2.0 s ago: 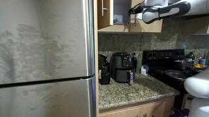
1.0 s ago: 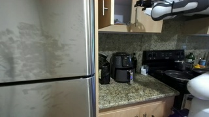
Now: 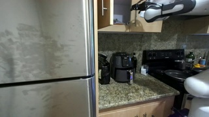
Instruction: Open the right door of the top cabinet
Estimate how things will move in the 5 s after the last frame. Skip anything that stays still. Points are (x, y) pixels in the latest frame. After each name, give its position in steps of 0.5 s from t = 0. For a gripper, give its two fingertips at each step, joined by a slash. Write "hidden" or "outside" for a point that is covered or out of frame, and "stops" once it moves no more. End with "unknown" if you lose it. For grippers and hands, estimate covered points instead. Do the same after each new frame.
gripper: (139, 12)/(132, 10) (139, 17)/(131, 16) (136, 17)/(131, 16) (136, 16)/(131, 16) (145, 11)/(140, 11) (166, 11)/(156, 11) (152, 10)/(143, 9) (143, 13)/(135, 12) (137, 14)/(128, 14) (142, 10)/(132, 11) (153, 10)/(143, 11)

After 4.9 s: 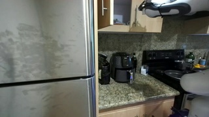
light wooden cabinet door with metal handle: (147, 16) (147, 16) (147, 16) (147, 16) (147, 16) (147, 16) (148, 16) (151, 16) (159, 15) (170, 15) (172, 15)
gripper: (153, 10)/(143, 11) (146, 13)/(137, 13) (144, 14)/(135, 15) (143, 16)/(134, 16) (141, 16)/(135, 16) (137, 16)/(136, 16) (139, 15)/(137, 15) (146, 13)/(145, 13) (162, 9)/(160, 9) (204, 5)/(201, 6) outside

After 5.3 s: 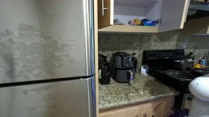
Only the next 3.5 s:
light wooden cabinet door with metal handle: (173, 15) (173, 15) (173, 15) (173, 15) (173, 15) (174, 15) (178, 15) (181, 15)
gripper: outside outside (185, 14)/(168, 19) (177, 9)/(161, 13) (173, 14)/(160, 17) (175, 17)/(162, 19) (189, 18)/(176, 21) (193, 26)/(180, 29)

